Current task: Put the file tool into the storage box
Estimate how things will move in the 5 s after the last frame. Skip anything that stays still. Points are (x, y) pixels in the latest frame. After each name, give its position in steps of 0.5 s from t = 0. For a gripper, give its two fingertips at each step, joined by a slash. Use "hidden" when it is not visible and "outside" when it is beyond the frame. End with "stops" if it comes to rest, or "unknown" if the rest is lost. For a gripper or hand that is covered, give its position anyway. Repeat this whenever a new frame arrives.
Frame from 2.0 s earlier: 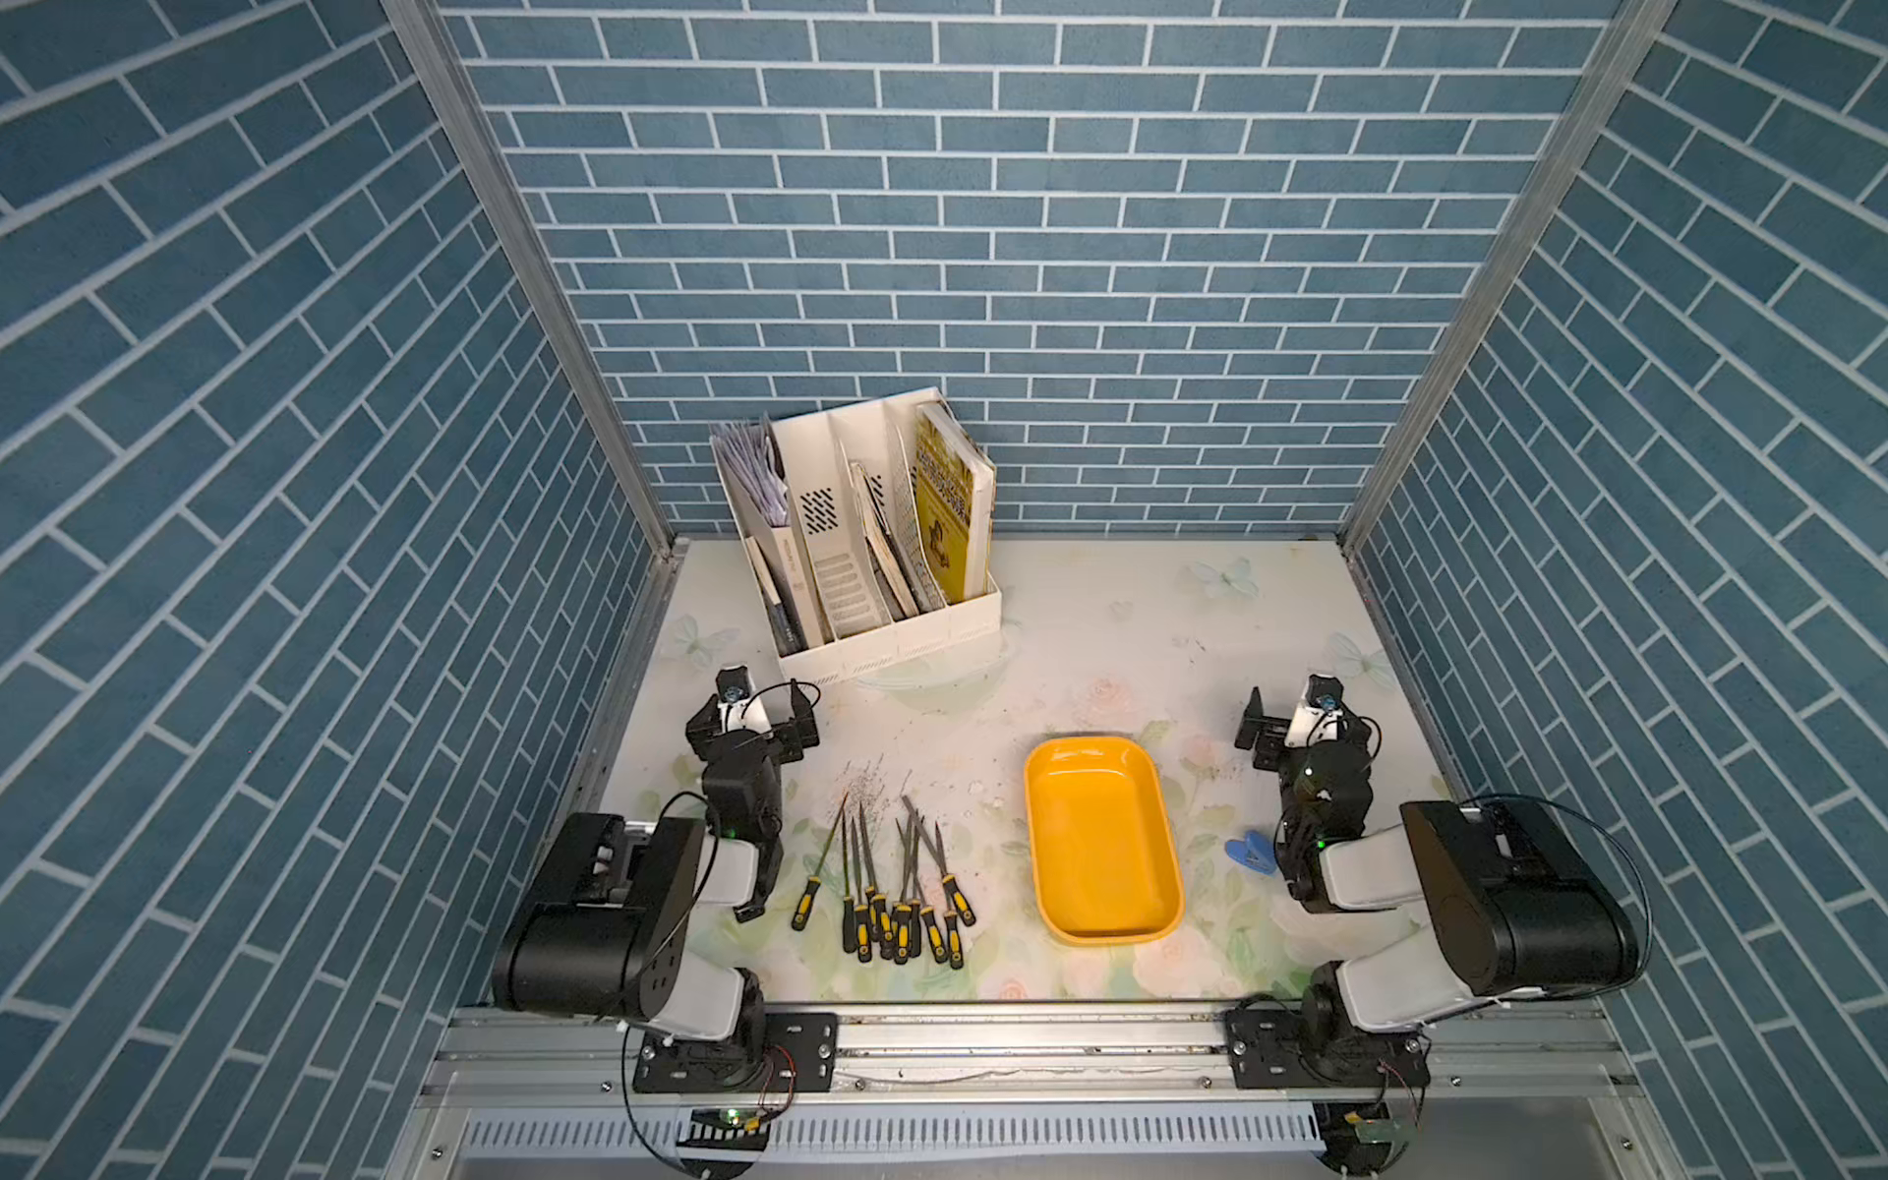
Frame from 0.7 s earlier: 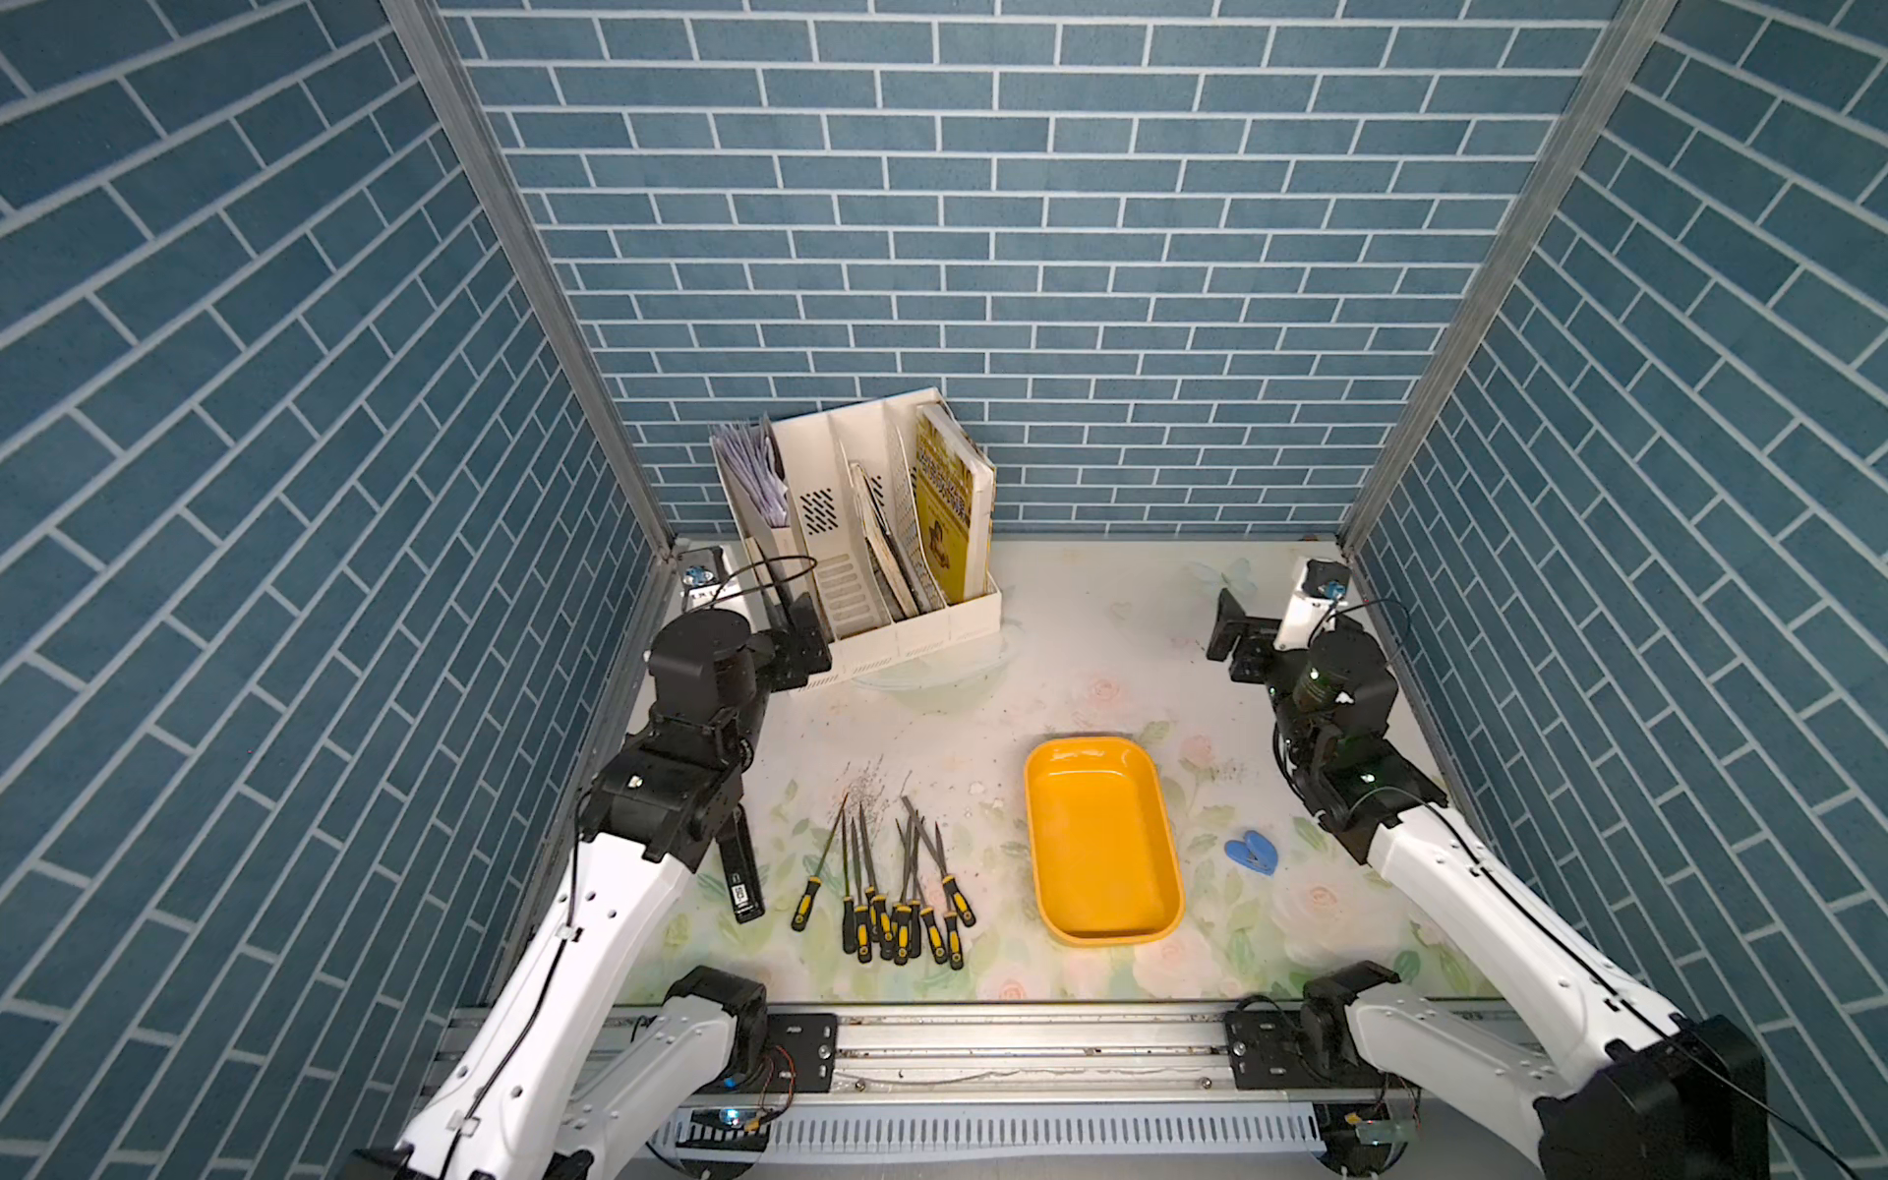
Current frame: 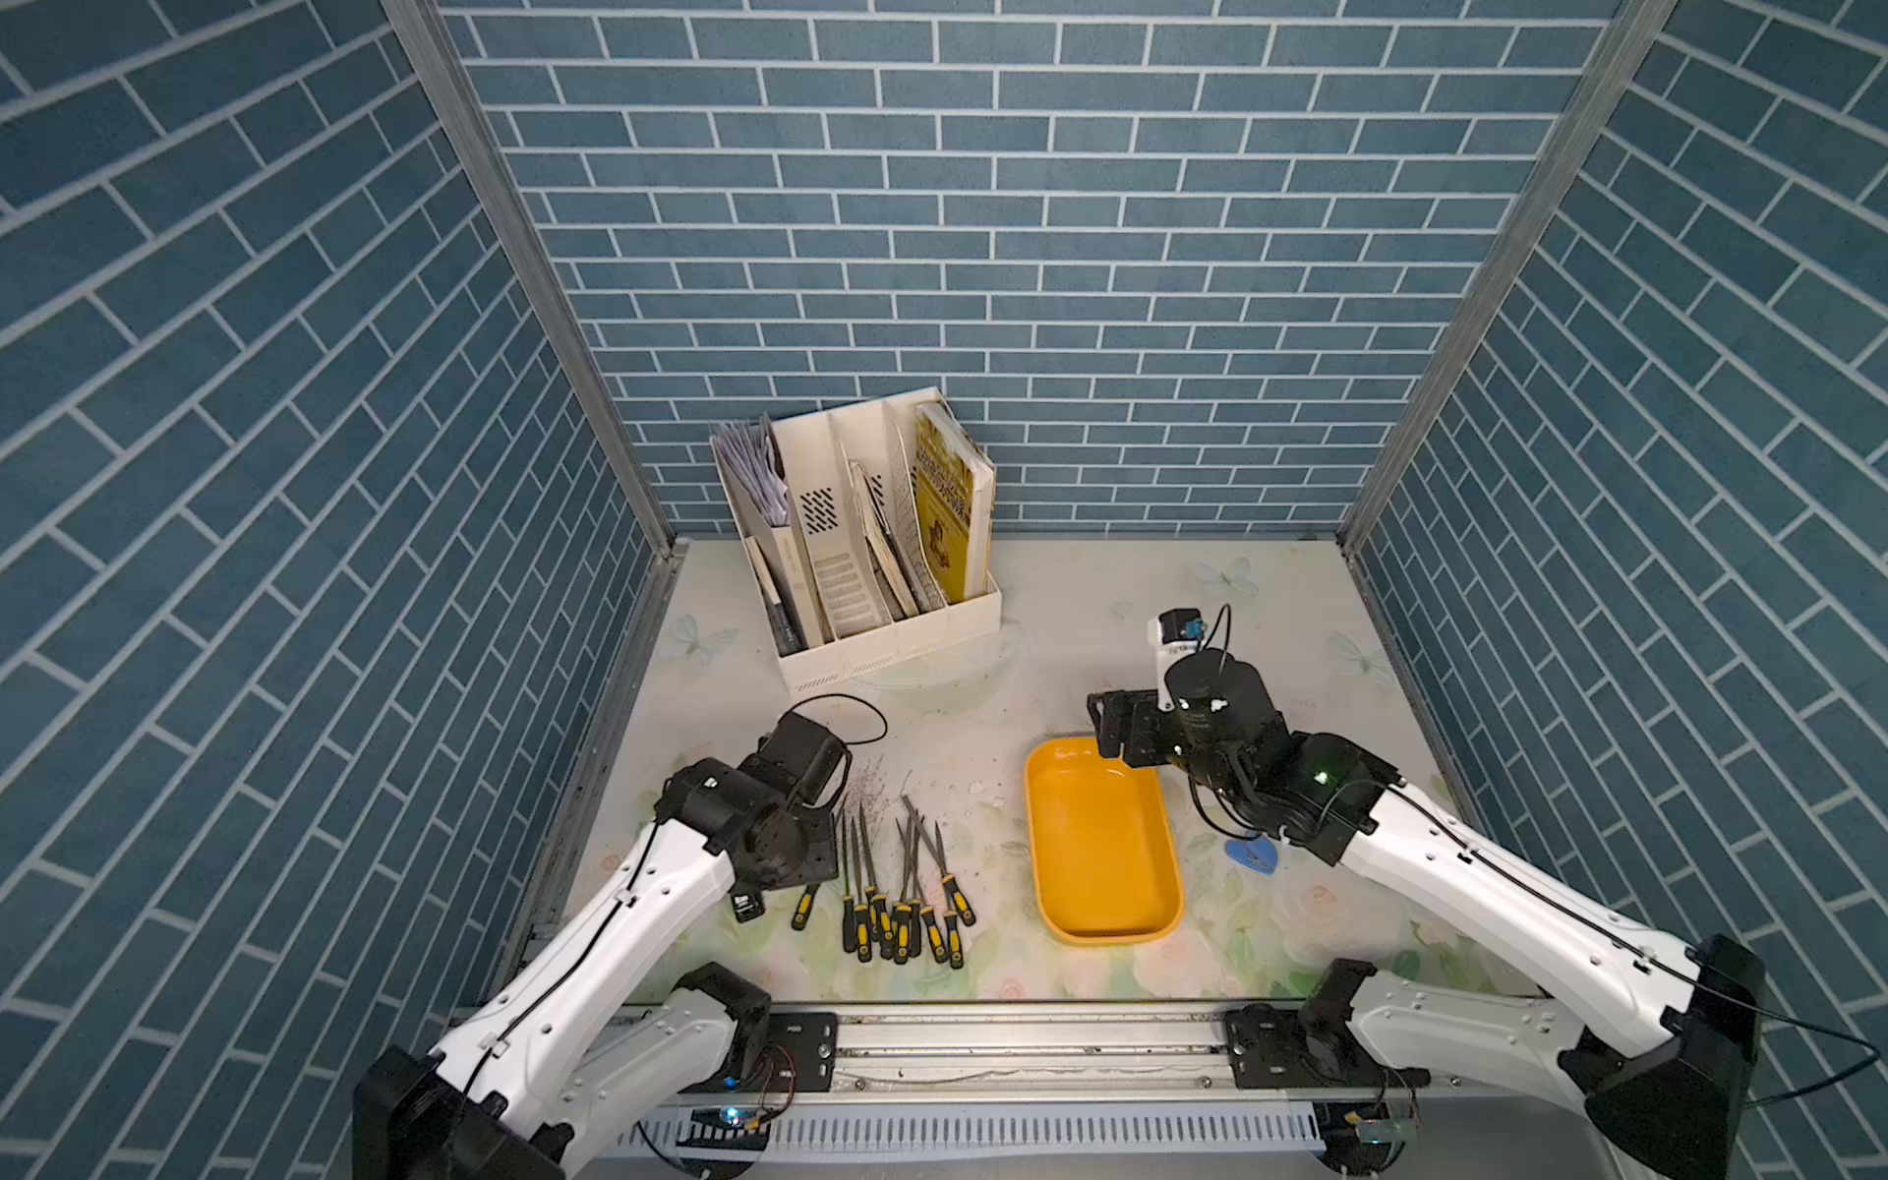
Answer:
file with black and yellow handle: (817, 867) (817, 867) hidden hidden hidden hidden hidden hidden hidden hidden (1100, 839)
robot's left gripper: (769, 869)/(824, 859) (774, 900)/(831, 884) (783, 914)/(836, 894) (787, 908)/(829, 890) (788, 917)/(830, 896) (814, 901)/(826, 895) (859, 837)/(871, 832) (1013, 887)/(1025, 888) (1019, 868)/(1031, 869) (961, 834)/(1033, 830) (895, 837)/(968, 820)
robot's right gripper: (1091, 700)/(1157, 696) (1049, 719)/(1112, 709) (1038, 721)/(1099, 710) (1036, 724)/(1095, 713) (1041, 733)/(1095, 722) (1048, 728)/(1096, 719) (1019, 722)/(1073, 707) (985, 747)/(1028, 731) (1015, 778)/(1052, 770) (1069, 756)/(1072, 755) (1070, 775)/(1073, 775)

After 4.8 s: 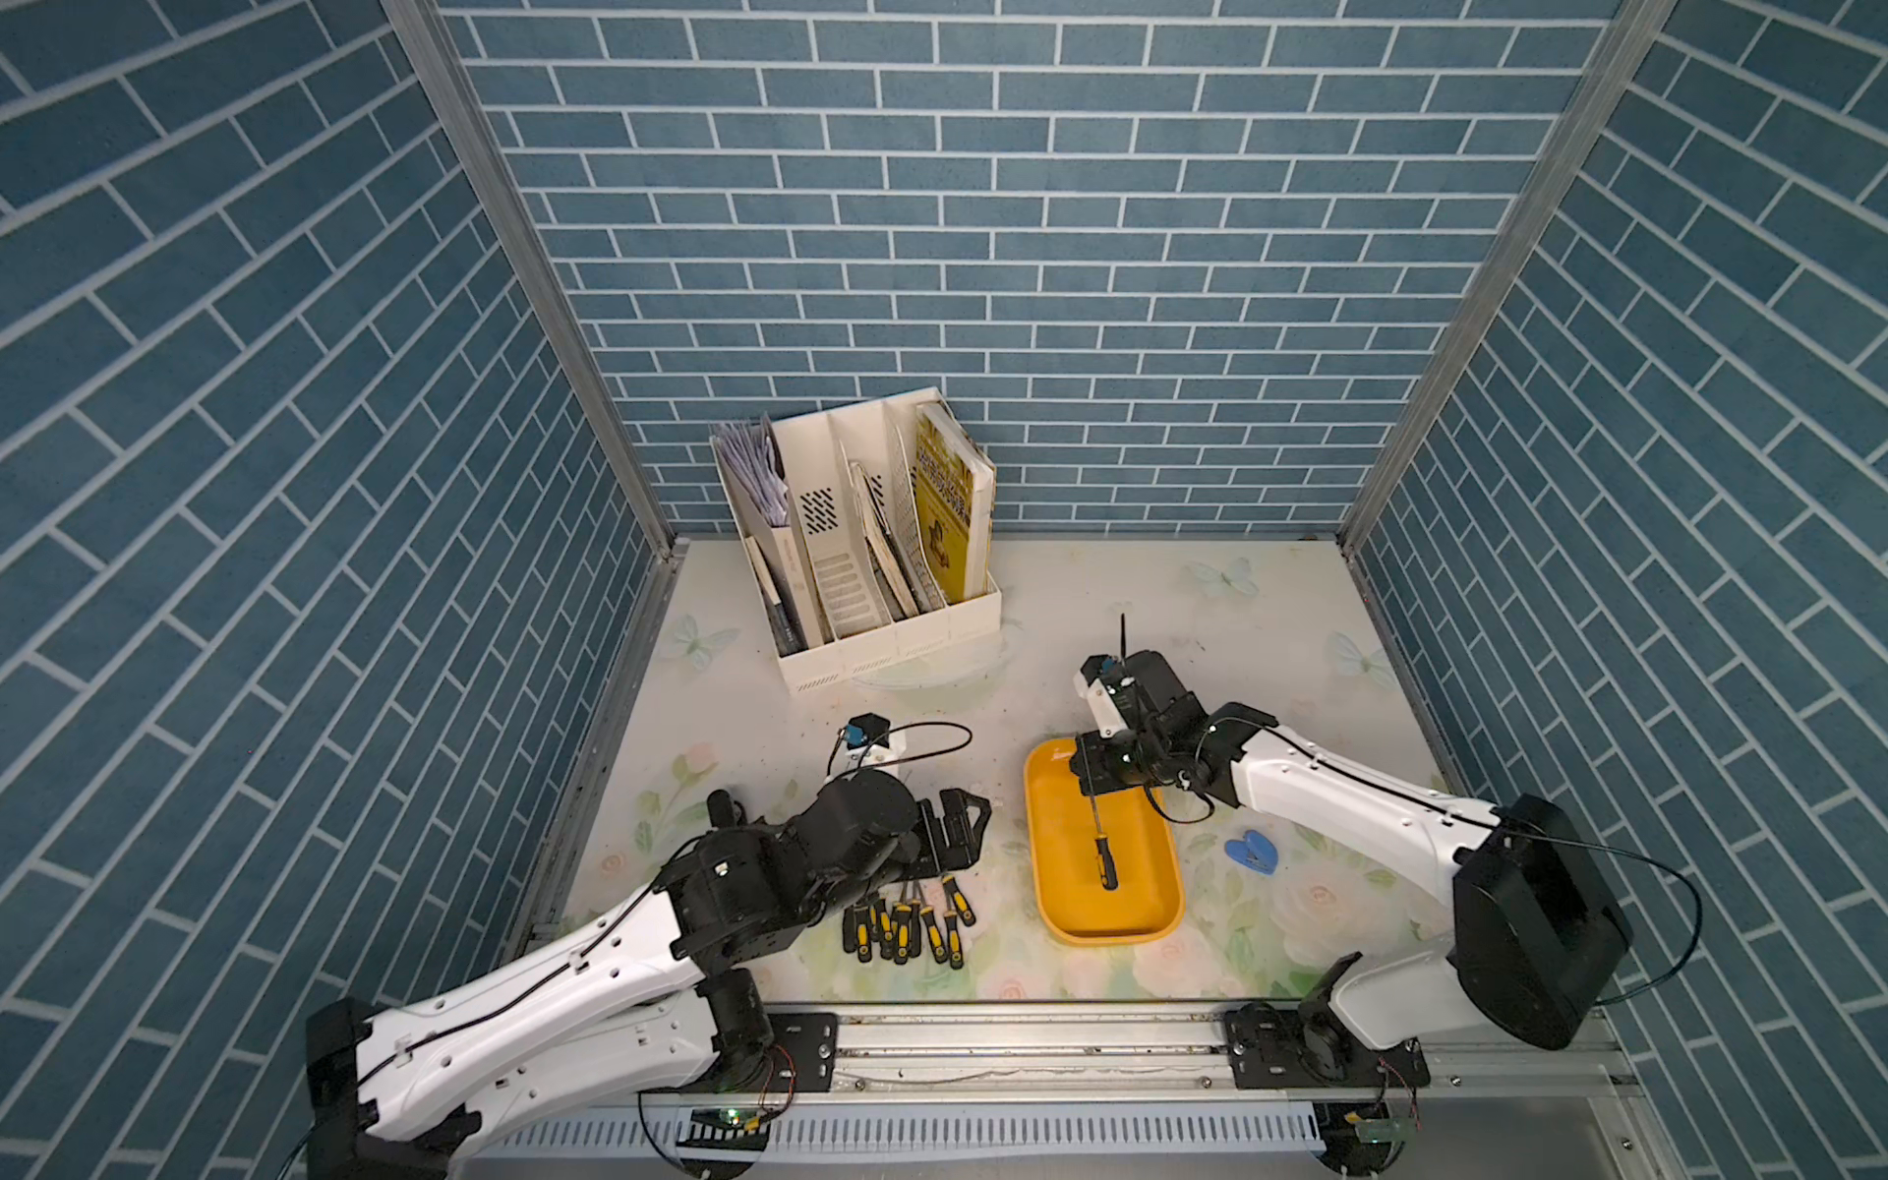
file with black and yellow handle: (1100, 832) (1099, 850) (1098, 867) stops
file with black and yellow handle: (847, 882) (847, 882) (847, 882) (847, 882) (847, 882) hidden hidden hidden hidden hidden (959, 814)
robot's left gripper: (916, 821)/(989, 808) (882, 852)/(957, 832) (859, 874)/(935, 846) (815, 936)/(872, 906) (821, 936)/(858, 912) (823, 926)/(860, 902) (813, 929)/(848, 906) (824, 919)/(841, 908) (839, 915)/(850, 908) (882, 851)/(893, 848) (945, 846)/(955, 845)
robot's right gripper: (1074, 764)/(1076, 764) (1076, 810)/(1078, 810) (1070, 816)/(1101, 815) (1068, 767)/(1101, 765) (1070, 774)/(1101, 772) (1068, 778)/(1098, 776) (1061, 787)/(1090, 783) (1059, 791)/(1087, 787) (1056, 789)/(1084, 785) (996, 742)/(1028, 735) (950, 773)/(977, 762)

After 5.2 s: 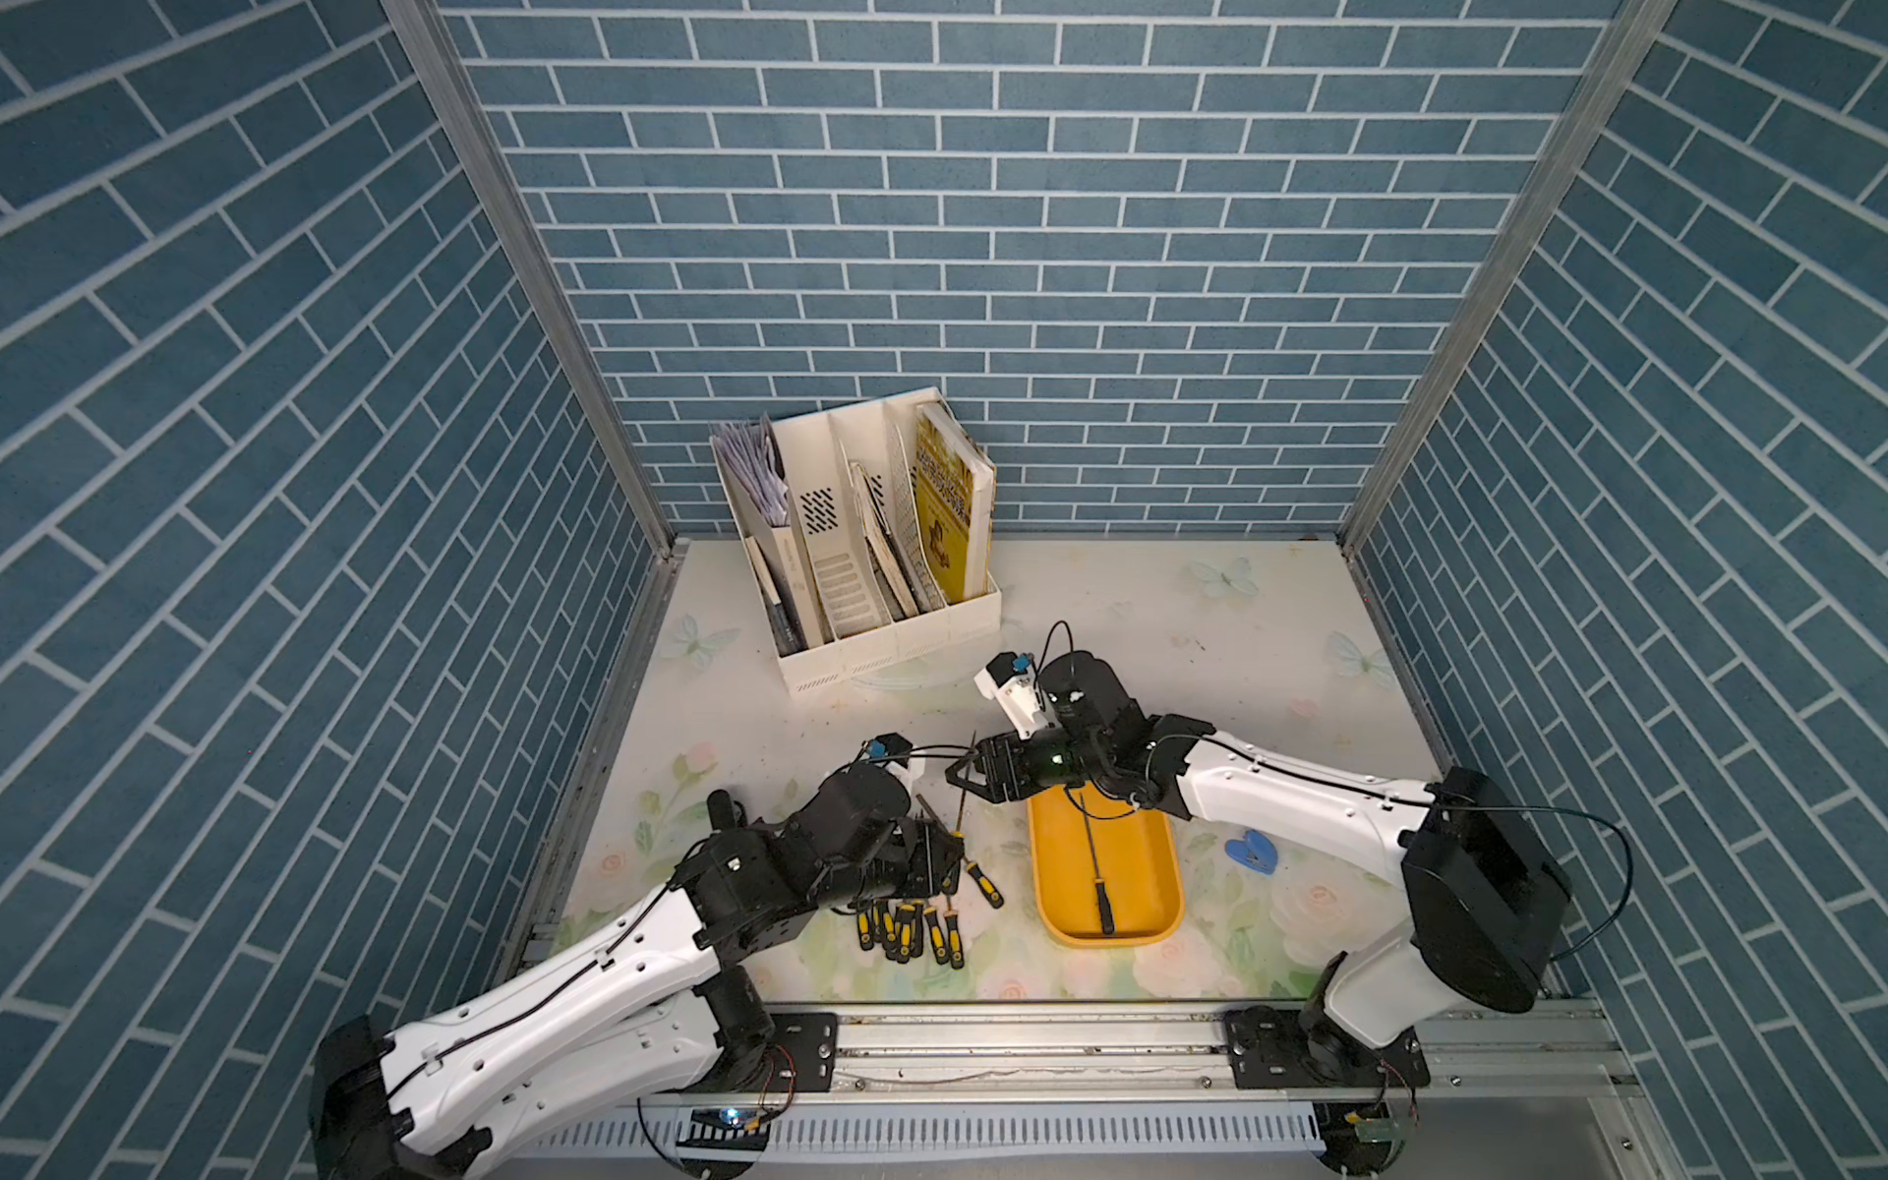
file with black and yellow handle: (959, 814) (1008, 825) (1071, 842) (1120, 856) stops
robot's left gripper: (953, 851)/(963, 850) (926, 848)/(977, 843) (878, 848)/(941, 831) (853, 876)/(917, 854) (829, 897)/(891, 873) (834, 922)/(878, 906) (872, 907)/(905, 896) stops
robot's right gripper: (947, 776)/(973, 767) (1002, 756)/(1004, 755) (1093, 758)/(1096, 757) (1097, 805)/(1099, 804) (1082, 811)/(1110, 807) (1082, 767)/(1109, 762) (1091, 788)/(1117, 784) stops

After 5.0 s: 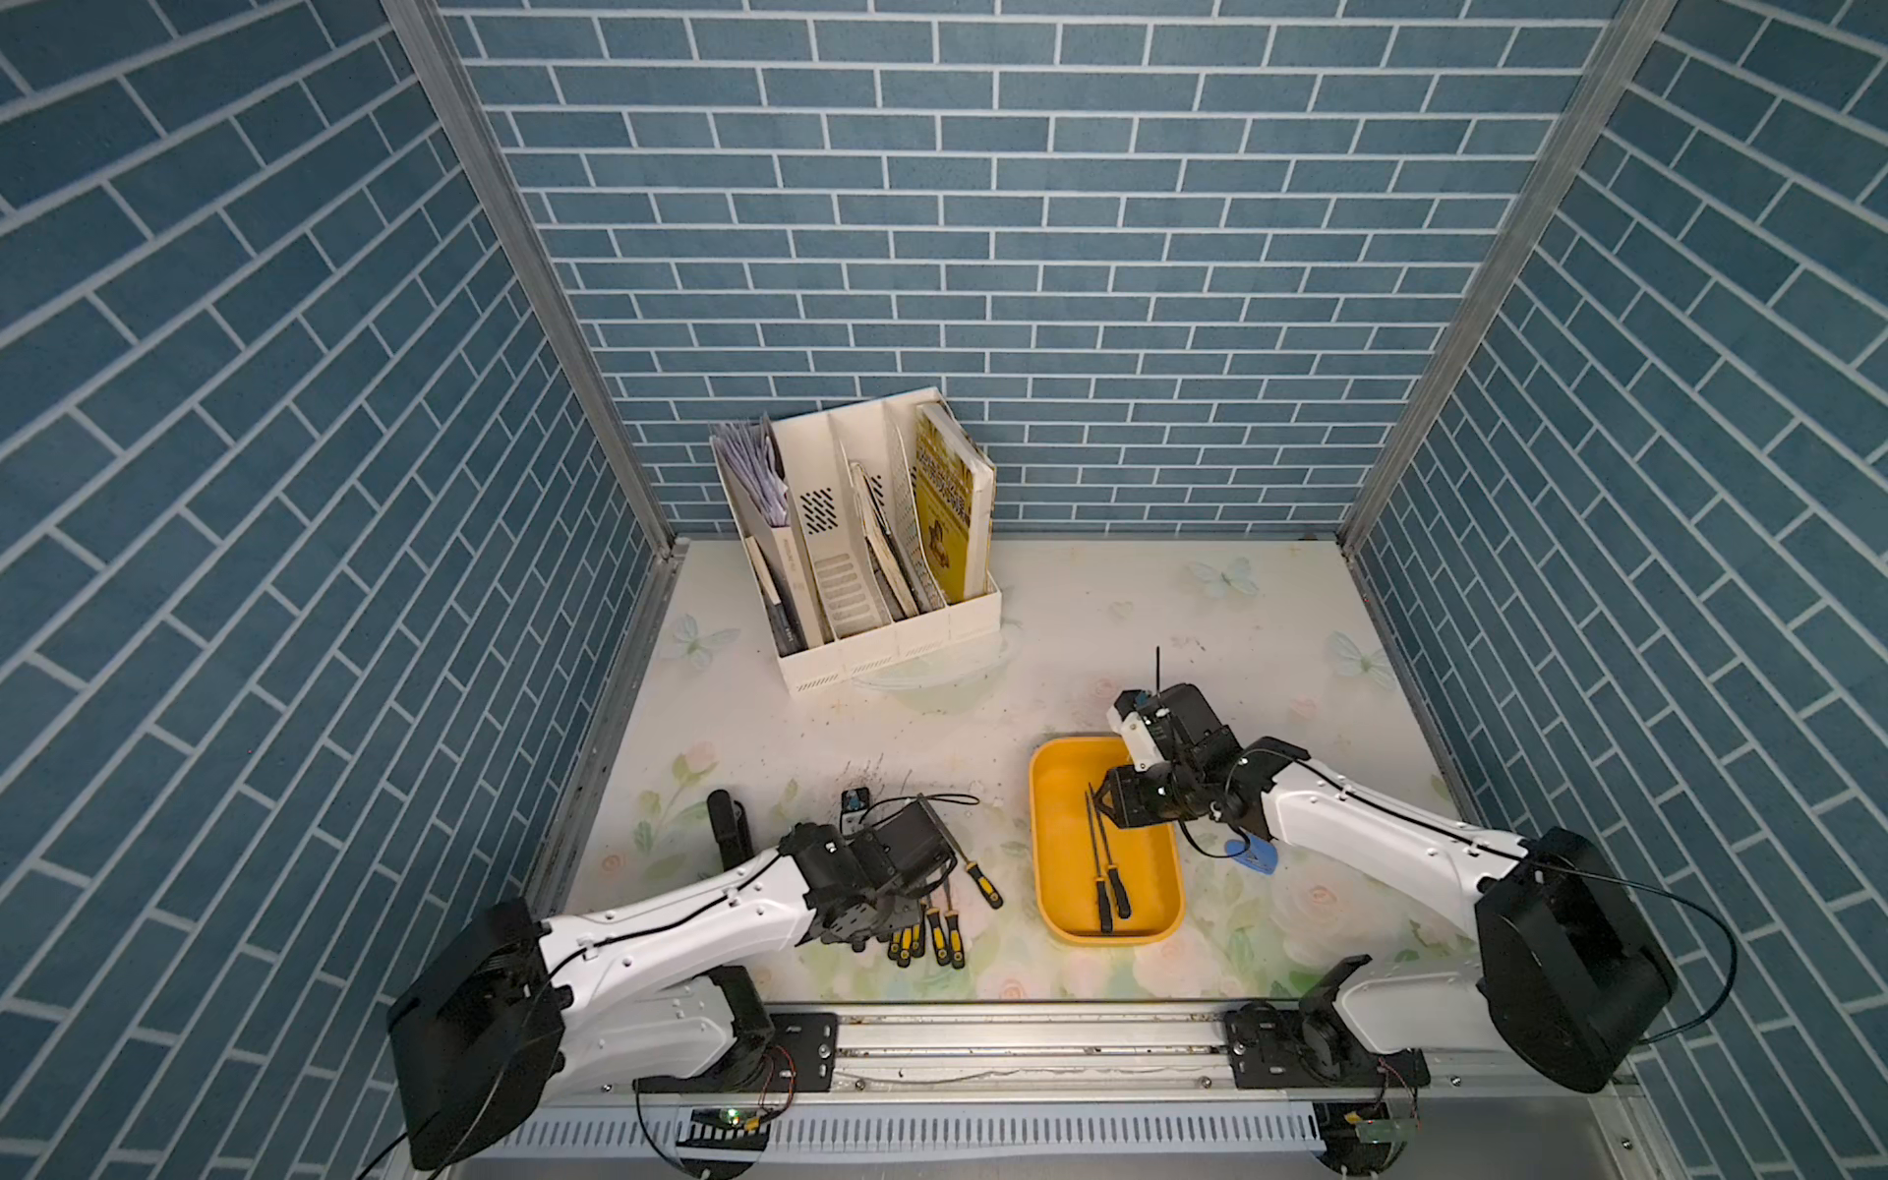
file with black and yellow handle: hidden hidden hidden hidden (1046, 837) (1091, 830) (1091, 867) stops
robot's left gripper: (877, 907)/(891, 905) (945, 878)/(958, 878) (976, 878)/(989, 880) (983, 880)/(996, 881) (942, 847)/(1012, 849) (882, 870)/(951, 861) (856, 891)/(924, 873) (842, 915)/(894, 901) (844, 928)/(880, 918) (833, 932)/(862, 925) (850, 928)/(864, 926)
robot's right gripper: (1096, 802)/(1119, 798) (1045, 740)/(1070, 736) (998, 783)/(1021, 779) (989, 791)/(993, 791) (1049, 756)/(1051, 756) (1080, 764)/(1082, 764) (1076, 805)/(1079, 805) (1064, 782)/(1088, 782) (1058, 767)/(1081, 767) (1056, 779)/(1078, 779) (1051, 785)/(1071, 784)

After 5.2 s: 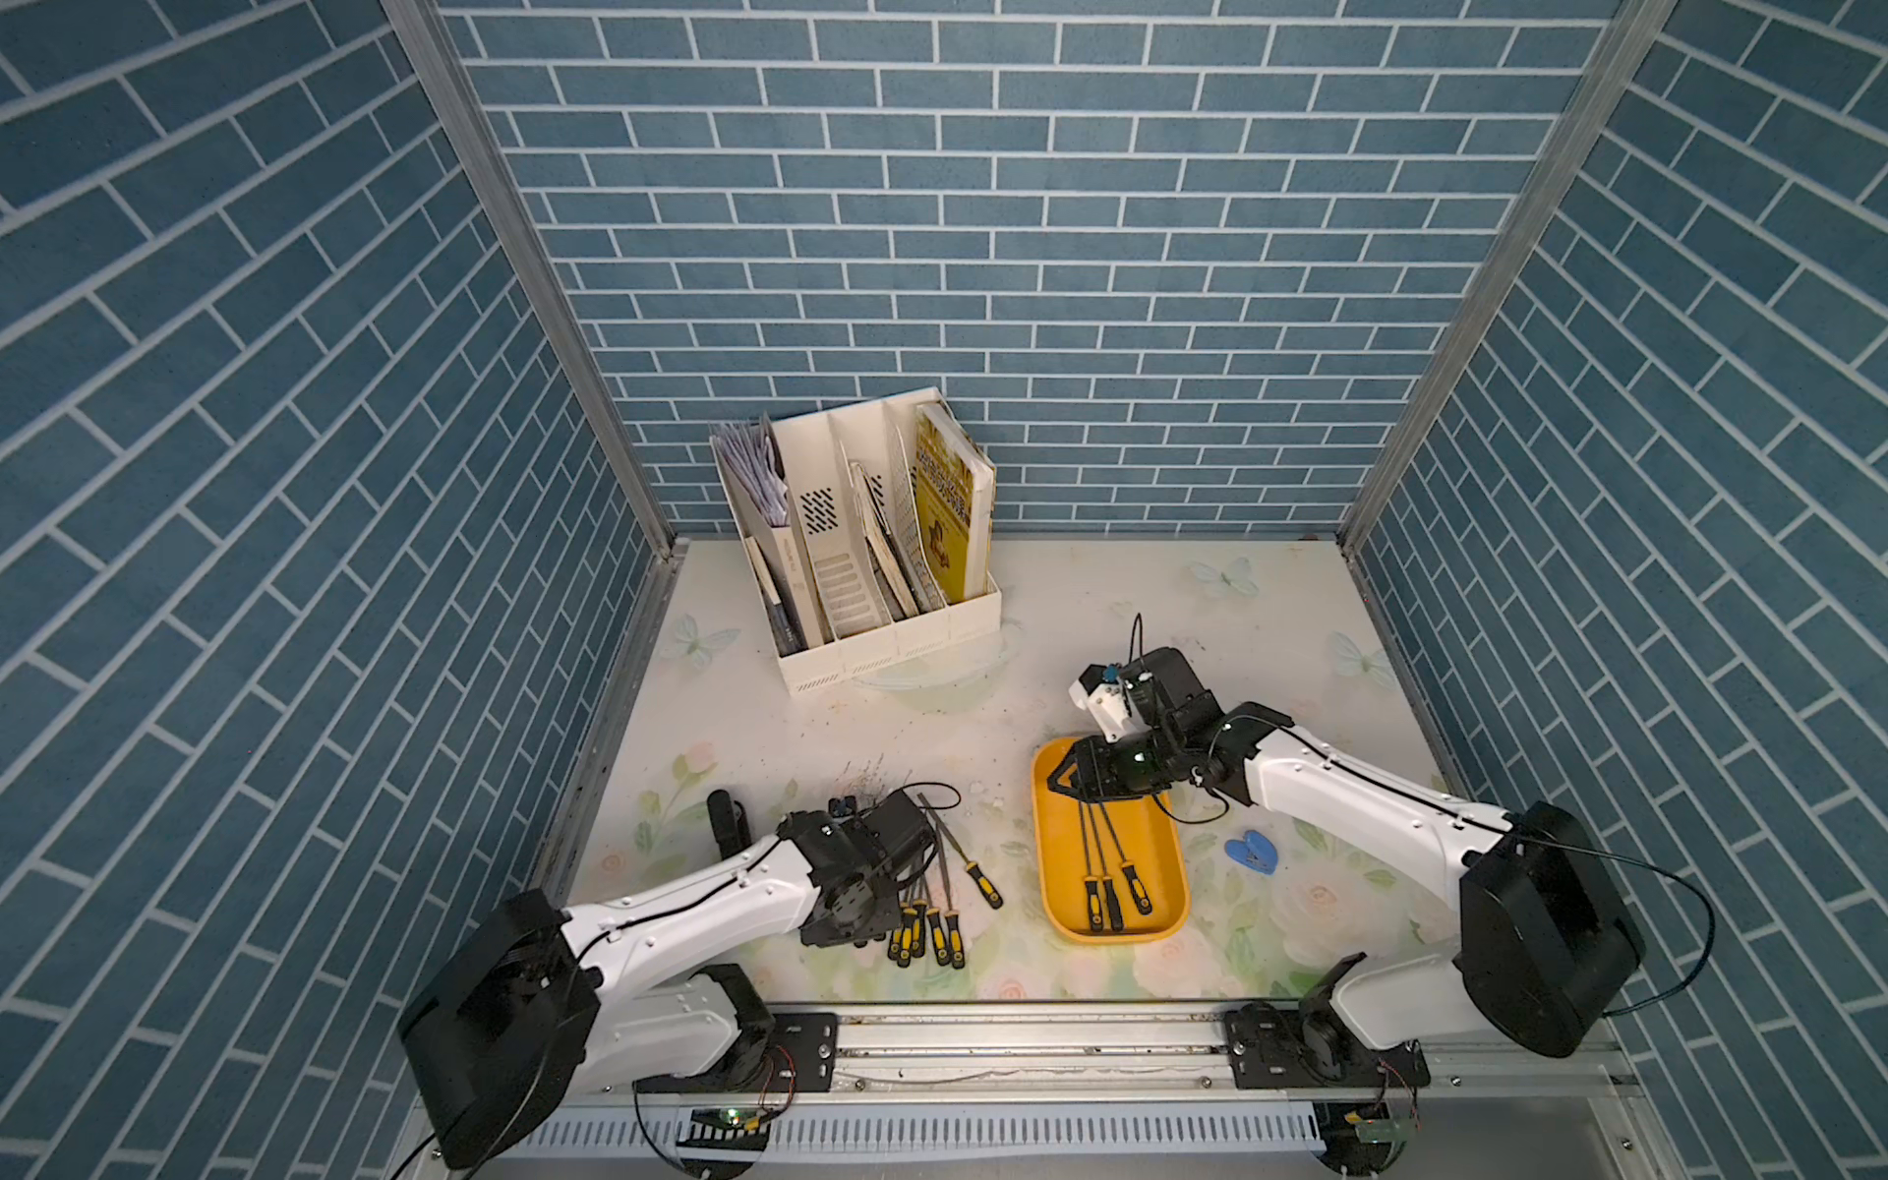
file with black and yellow handle: hidden (976, 814) (994, 817) (1036, 823) (1071, 845) (1063, 859) stops
robot's left gripper: (854, 922)/(867, 919) (971, 867)/(984, 866) (990, 872)/(1002, 872) (947, 862)/(1015, 857) (914, 859)/(984, 848) (897, 863)/(968, 849) (863, 900)/(922, 887) (887, 926)/(921, 924) (905, 920)/(923, 920) (929, 891)/(941, 891) (971, 866)/(983, 866)
robot's right gripper: (1049, 784)/(1070, 783) (993, 783)/(1017, 776) (984, 794)/(995, 792) (1036, 776)/(1037, 776) (1054, 816)/(1056, 816) (1052, 838)/(1066, 836) (1046, 812)/(1071, 809) (1048, 808)/(1072, 805) (1050, 809)/(1071, 806) (1044, 805)/(1069, 801) (998, 781)/(1020, 777)

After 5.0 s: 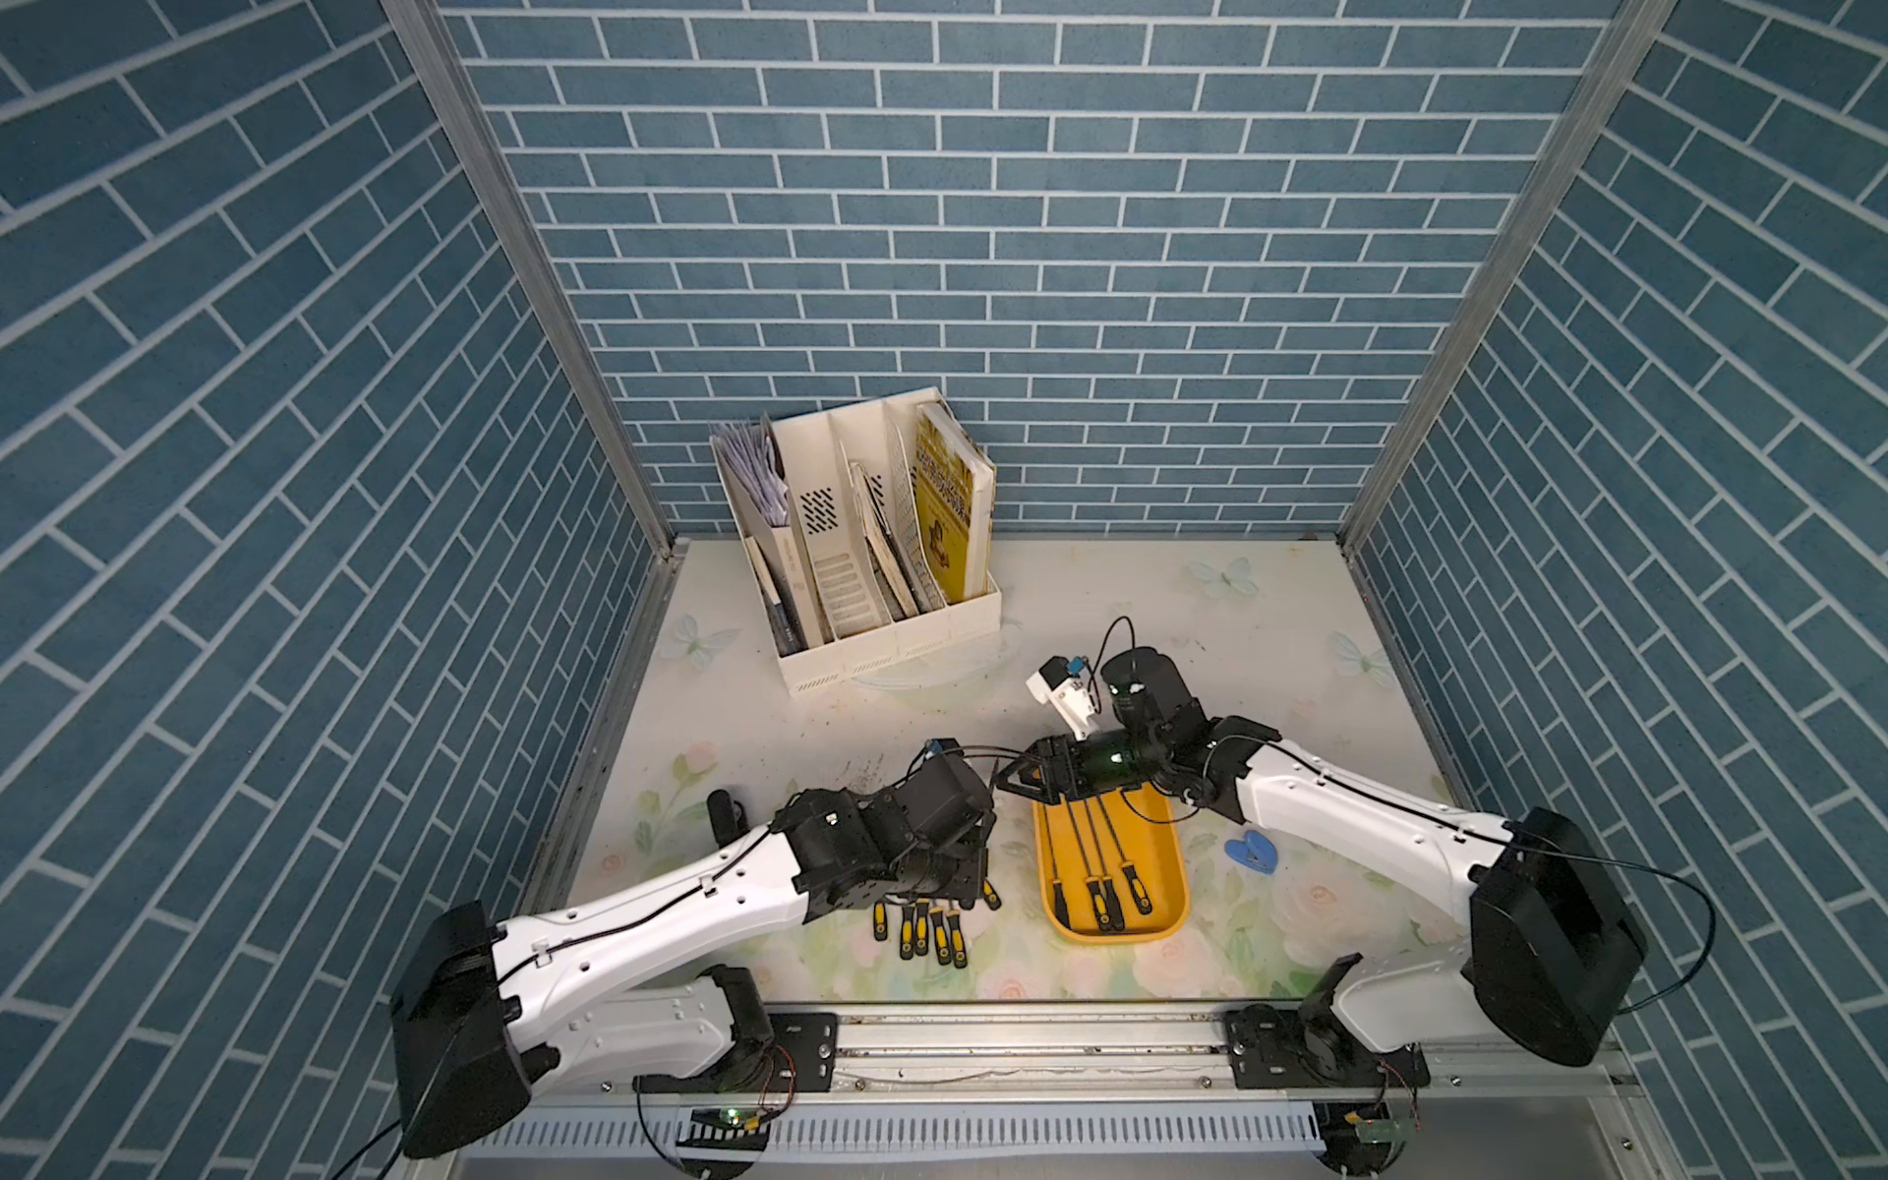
yellow storage box: (1109, 838) (1117, 831) (1136, 815) (1145, 808) (1145, 810) (1143, 815) (1138, 819) (1132, 813) stops
file with black and yellow handle: (1103, 870) (1107, 862) (1117, 846) (1124, 841) (1126, 843) (1127, 845) (1127, 847) (1122, 841) stops
file with black and yellow handle: (1121, 850) (1128, 844) (1145, 829) (1153, 820) (1153, 820) (1153, 824) (1150, 824) (1142, 820) stops
file with black and yellow handle: (1053, 861) (1066, 855) (1090, 840) (1096, 835) (1096, 837) (1097, 841) (1097, 844) (1092, 838) stops
file with black and yellow handle: hidden hidden (1077, 832) (1103, 798) (1124, 809) (1125, 843) (1117, 848) (1112, 841) stops
robot's left gripper: (971, 866)/(983, 866) (985, 869)/(1001, 870) (944, 855)/(1018, 853) (947, 859)/(1021, 856) (954, 860)/(1026, 856) (953, 859)/(1025, 855) (941, 863)/(1014, 858) (939, 868)/(1011, 864) (958, 886)/(1028, 884) (967, 889)/(1024, 889) (975, 881)/(1012, 883)
robot's right gripper: (998, 781)/(1020, 777) (990, 794)/(992, 794) (1073, 773)/(1075, 773) (1076, 745)/(1077, 745) (1105, 779)/(1107, 779) (1092, 816)/(1103, 813) (1063, 804)/(1085, 800) (1051, 753)/(1073, 754) (1073, 732)/(1095, 738) (1096, 715)/(1119, 718) (1109, 752)/(1131, 753)

